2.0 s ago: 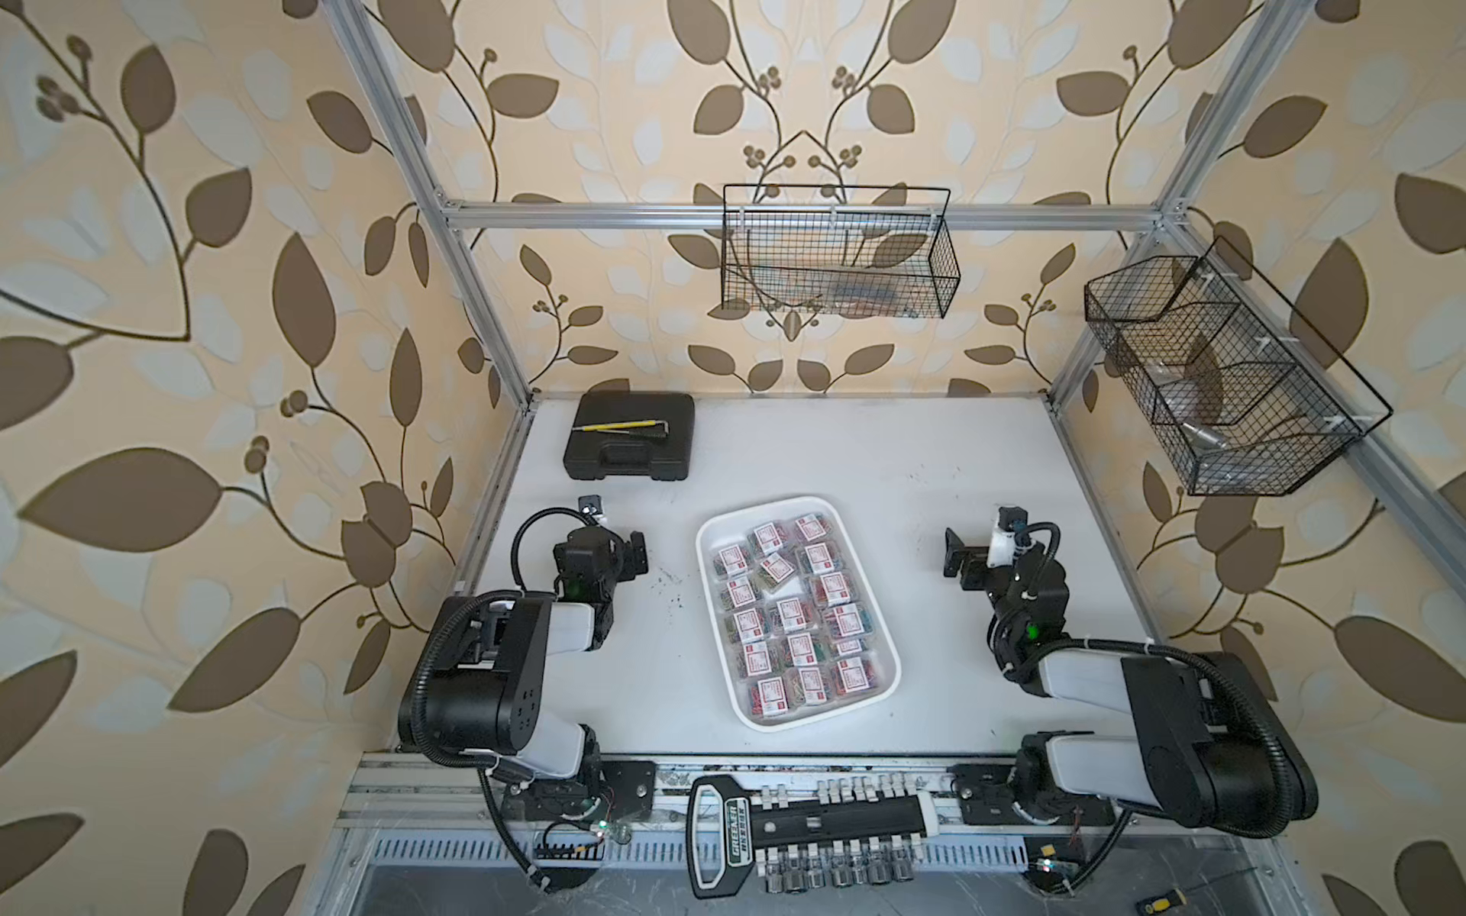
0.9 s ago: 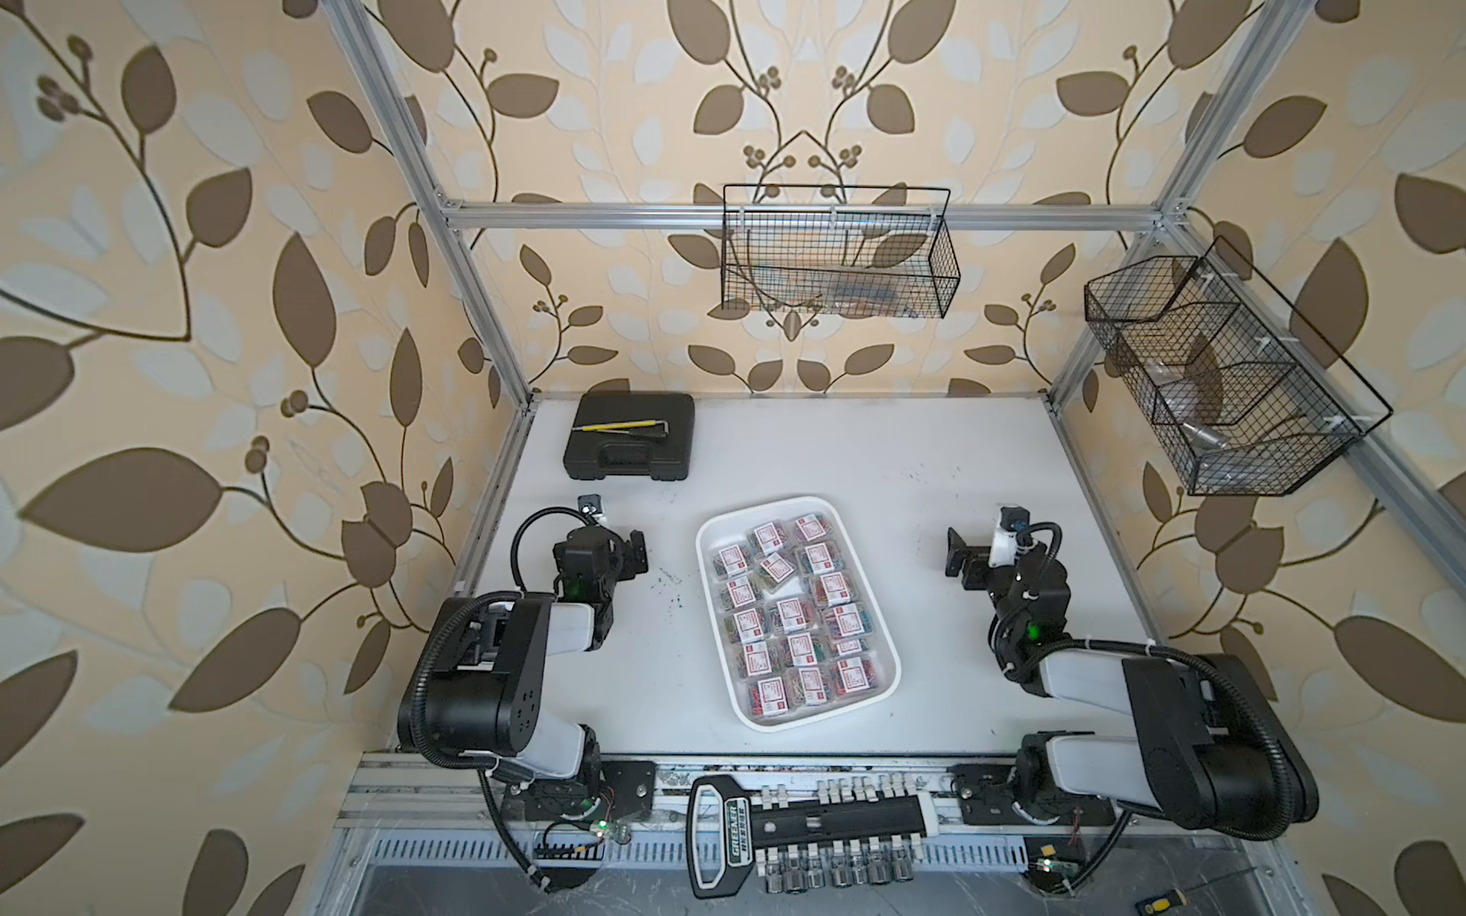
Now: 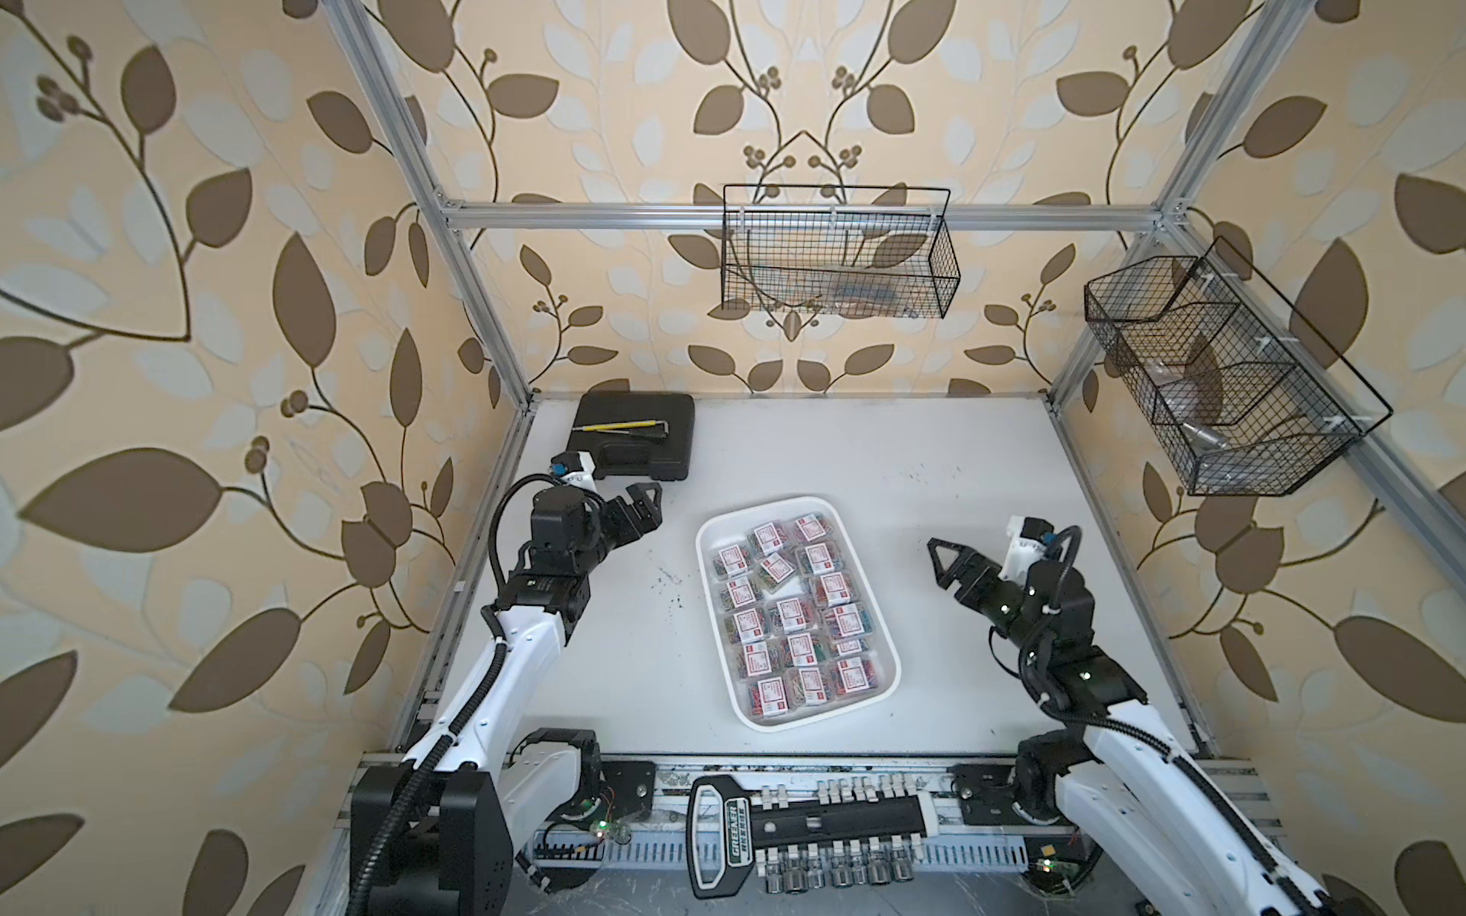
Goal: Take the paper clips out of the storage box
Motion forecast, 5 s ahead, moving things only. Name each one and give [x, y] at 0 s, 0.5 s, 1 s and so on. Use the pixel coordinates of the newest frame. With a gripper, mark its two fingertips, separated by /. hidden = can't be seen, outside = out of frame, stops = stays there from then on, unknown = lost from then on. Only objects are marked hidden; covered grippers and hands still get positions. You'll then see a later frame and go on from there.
white storage tray: [797, 609] [797, 609] [797, 609] [795, 588] [794, 567] [794, 549] [797, 547] [804, 543] [815, 538] stops
small clear paper clip box: [845, 621] [845, 621] [845, 621] [844, 596] [844, 572] [844, 551] [845, 547] [851, 541] [859, 530] [861, 528] [855, 514]
small clear paper clip box: [818, 556] [818, 556] [818, 556] [813, 537] [808, 517] [805, 500] [806, 497] [809, 493] [810, 490] [802, 497] [795, 491]
small clear paper clip box: [832, 589] [832, 589] [832, 589] [828, 566] [825, 543] [823, 524] [825, 522] [829, 517] [835, 509] [831, 512] [823, 502]
robot's left gripper: [612, 507]/[658, 487] [654, 513]/[696, 499] [702, 519]/[747, 520] [702, 526]/[730, 527] [701, 534]/[711, 533] [689, 539]/[713, 532] [699, 471]/[734, 473] [705, 485]/[720, 489] [703, 522]/[709, 522] [705, 546]/[709, 545] [704, 540]/[709, 538]
robot's right gripper: [931, 543]/[965, 562] [856, 627]/[906, 634] [868, 658]/[911, 668] [875, 659]/[889, 665] [900, 612]/[904, 613] [884, 562]/[900, 566] [874, 566]/[913, 582] [851, 600]/[886, 619] [891, 567]/[911, 583] [892, 528]/[930, 545] [878, 496]/[922, 511]

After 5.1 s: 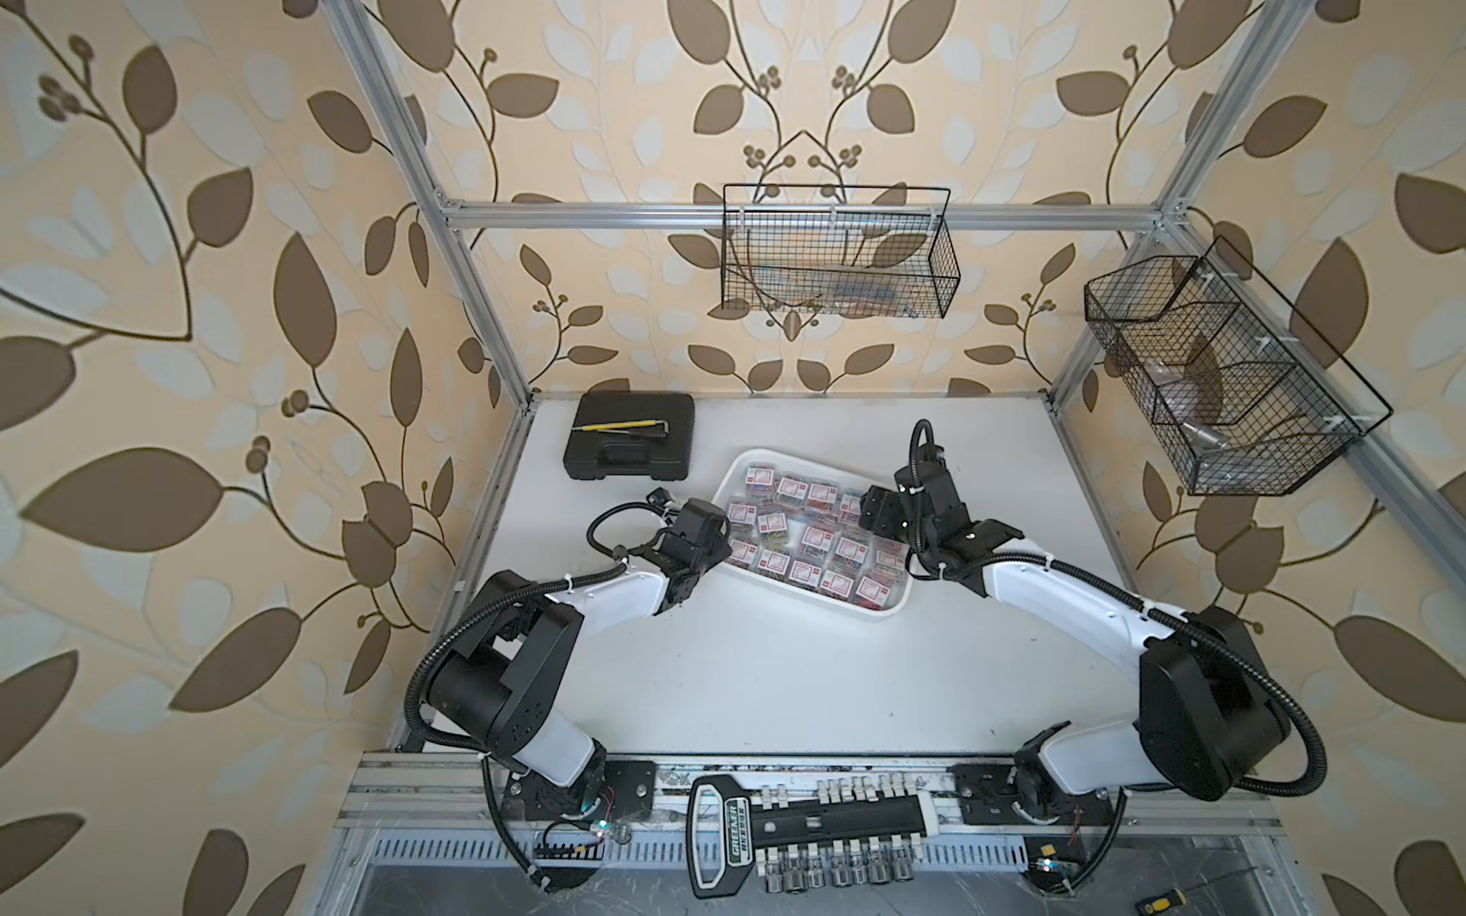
small clear paper clip box: [852, 508] [847, 502] [847, 502] [847, 502] [829, 543] [809, 606] [810, 639] [822, 613] [827, 602] stops
robot's left gripper: [702, 542]/[707, 539] [698, 547]/[718, 529] [666, 537]/[715, 513] [621, 551]/[676, 535] [611, 555]/[666, 540] [609, 553]/[665, 537] [607, 555]/[663, 538] [606, 557]/[662, 540] [607, 556]/[663, 540] [579, 565]/[633, 535] [635, 522]/[685, 504]
robot's right gripper: [864, 500]/[907, 513] [849, 489]/[890, 503] [830, 496]/[869, 505] [835, 508]/[867, 513] [830, 509]/[857, 511] [772, 646]/[800, 639] [794, 630]/[820, 629] [818, 604]/[844, 606] [810, 600]/[849, 600] [868, 547]/[906, 558] [991, 534]/[1041, 570]

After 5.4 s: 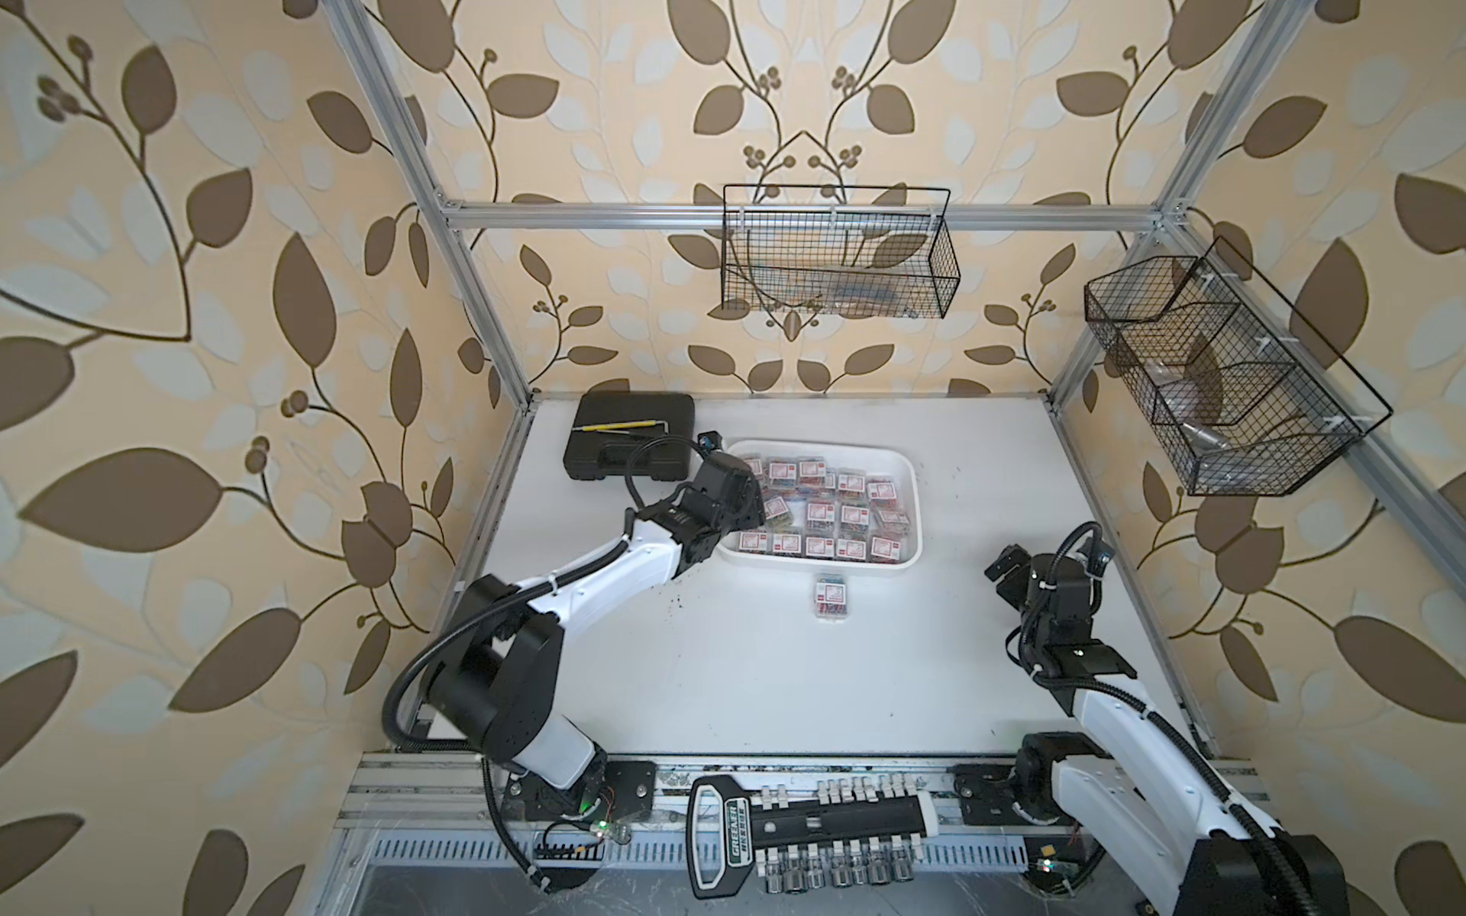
robot's left gripper: [719, 500]/[757, 494] [754, 484]/[787, 484] [763, 476]/[798, 480] [771, 474]/[803, 477] [754, 478]/[787, 478] [749, 479]/[787, 478] [752, 476]/[796, 478] [760, 474]/[801, 476] [770, 462]/[806, 465] stops

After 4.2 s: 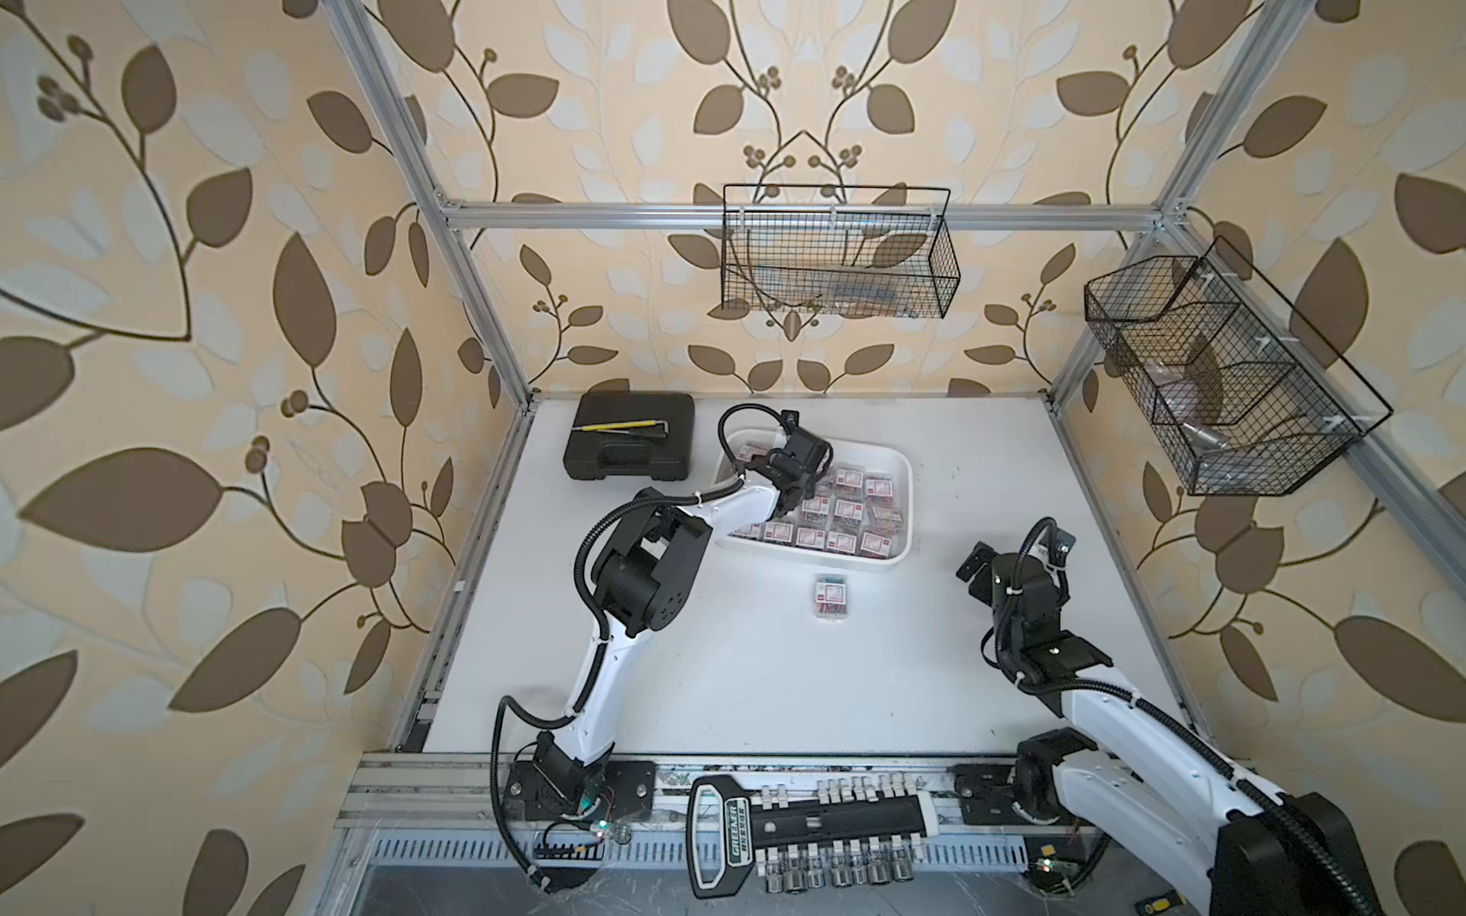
robot's left gripper: [766, 467]/[801, 471] [768, 463]/[804, 468] [775, 463]/[800, 466] [756, 460]/[784, 462] [712, 504]/[742, 503] [683, 580]/[714, 575] [760, 606]/[789, 607] [775, 597]/[806, 596] [774, 600]/[809, 599] [779, 598]/[809, 596] [783, 592]/[812, 590]

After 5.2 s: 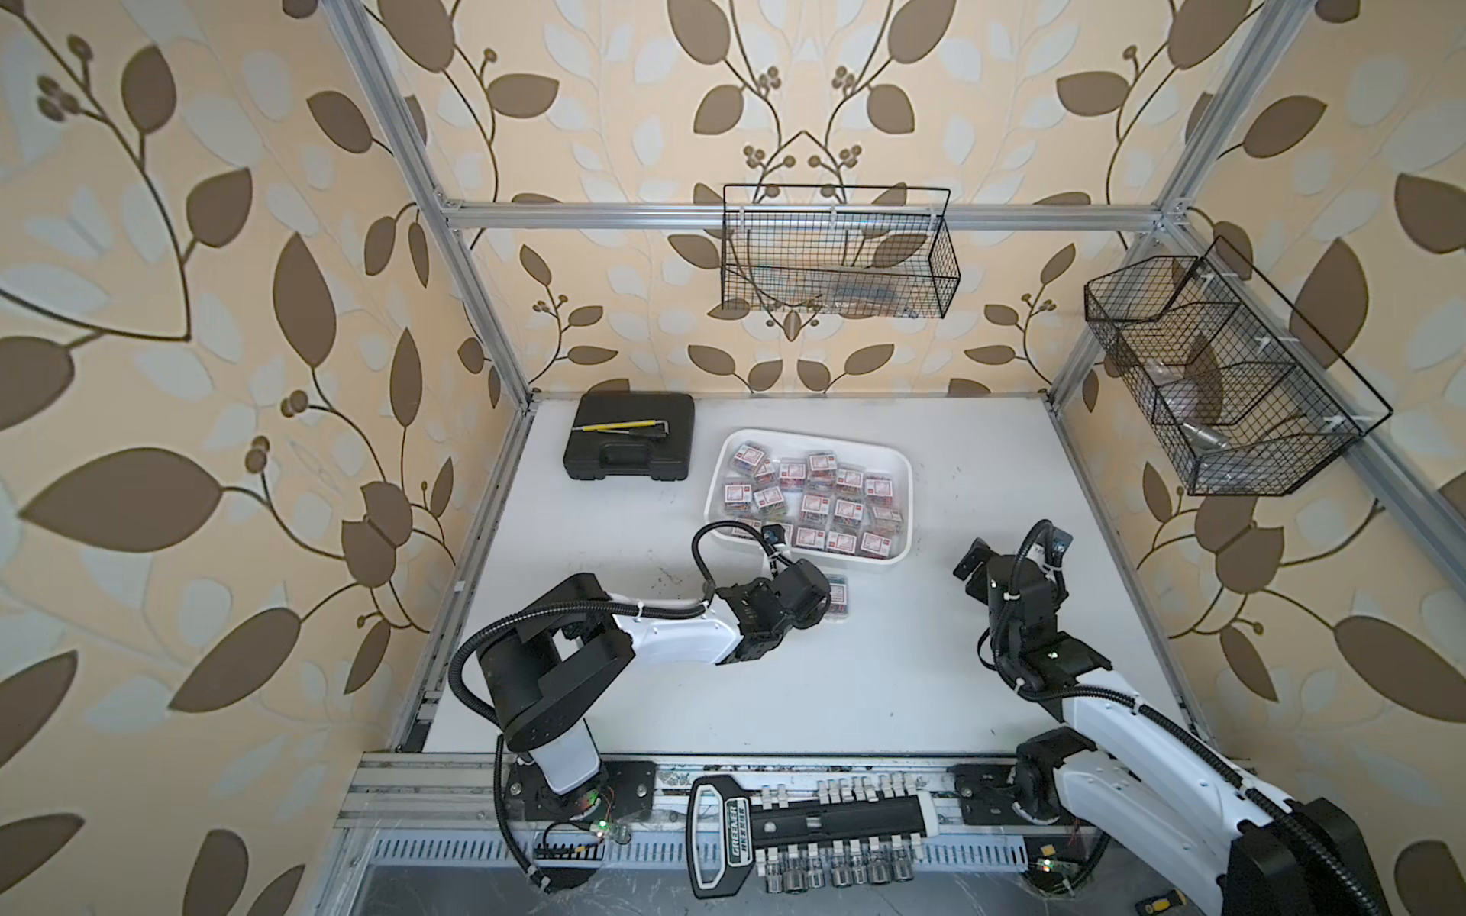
robot's left gripper: [783, 588]/[814, 585] [771, 522]/[818, 519] [758, 479]/[802, 475] [783, 467]/[825, 469] [789, 472]/[832, 480] [802, 465]/[843, 472] [777, 472]/[816, 477] [773, 457]/[821, 461] [775, 465]/[814, 468] [769, 473]/[804, 475] [734, 493]/[774, 488]

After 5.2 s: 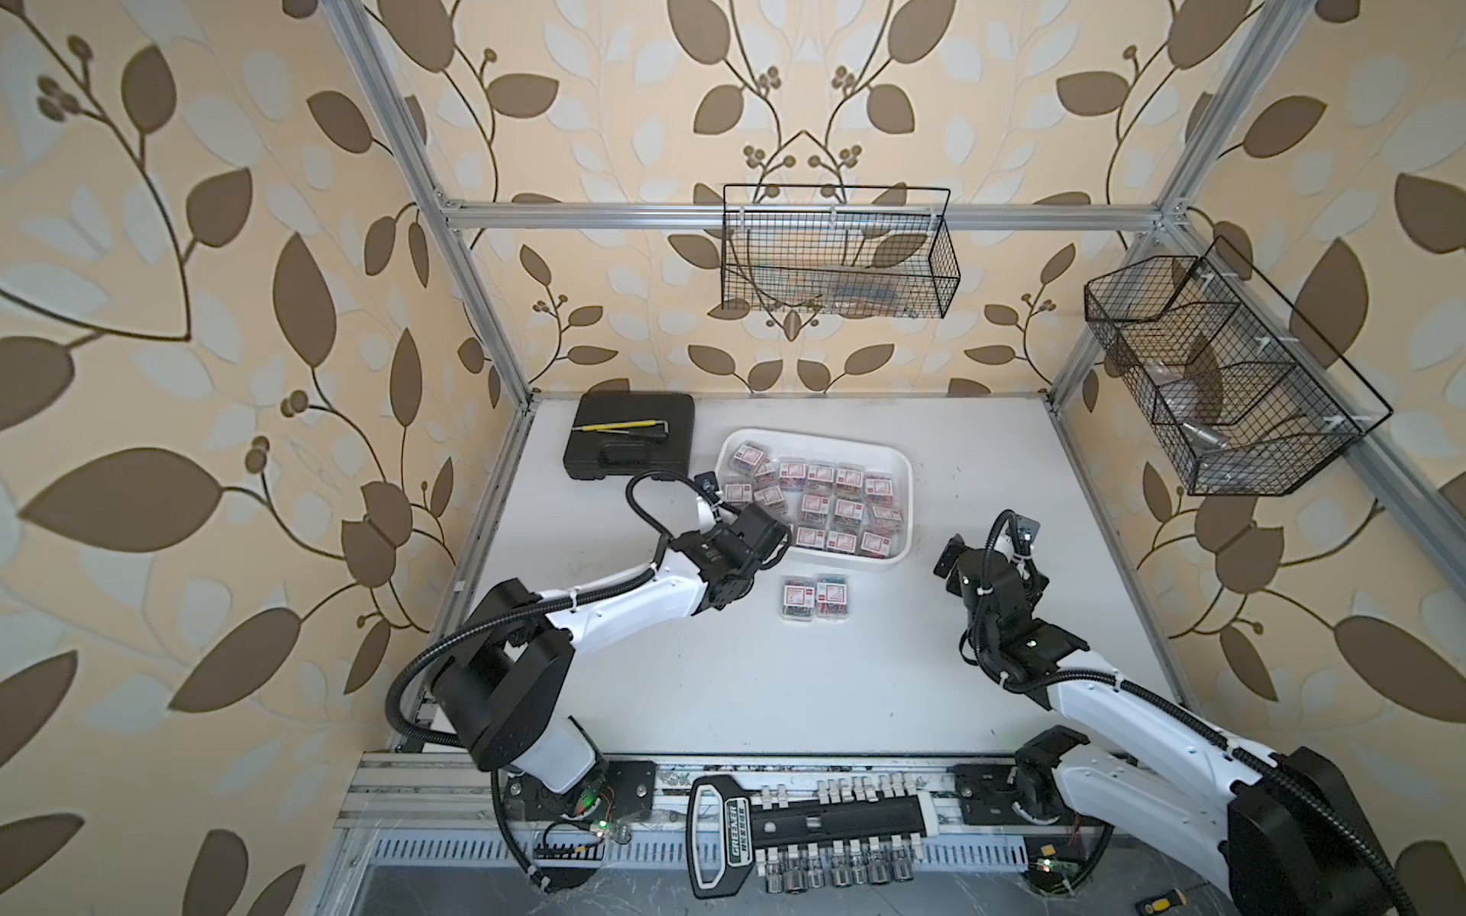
small clear paper clip box: hidden hidden hidden hidden [717, 599] [724, 602] hidden hidden [758, 600] stops
robot's left gripper: [699, 536]/[739, 525] [681, 582]/[718, 562] [689, 594]/[732, 571] [677, 564]/[708, 546] [662, 576]/[679, 567] [680, 589]/[694, 583] [708, 598]/[724, 593] [717, 590]/[733, 584] [719, 587]/[744, 574] [694, 607]/[706, 601] [718, 620]/[729, 615]

